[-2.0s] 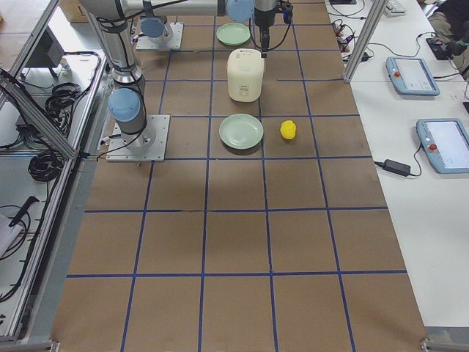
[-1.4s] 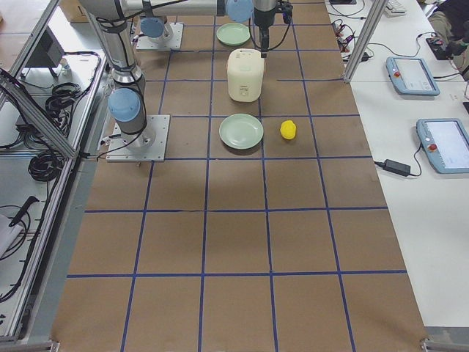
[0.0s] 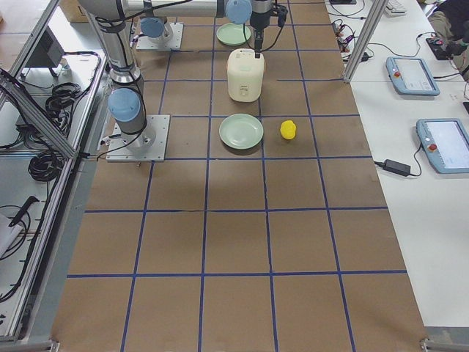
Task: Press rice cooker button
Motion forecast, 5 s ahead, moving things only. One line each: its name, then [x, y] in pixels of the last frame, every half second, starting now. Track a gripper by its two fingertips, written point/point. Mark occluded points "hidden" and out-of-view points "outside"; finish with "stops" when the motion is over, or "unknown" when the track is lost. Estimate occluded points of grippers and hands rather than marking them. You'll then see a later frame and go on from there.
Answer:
cream rice cooker lid: [246, 62] [246, 62] [246, 62] [246, 62] [246, 62] [246, 62] [246, 62] [246, 61] [246, 53] [246, 46] [246, 41]
black robot gripper: [257, 58]/[257, 56] [255, 58]/[255, 56] [252, 58]/[252, 56] [251, 60]/[251, 59] [250, 64]/[250, 62] [249, 67]/[249, 66] [248, 69]/[248, 67] [247, 69]/[247, 67] [255, 62]/[255, 61] [262, 56]/[263, 54] [264, 55]/[265, 53]

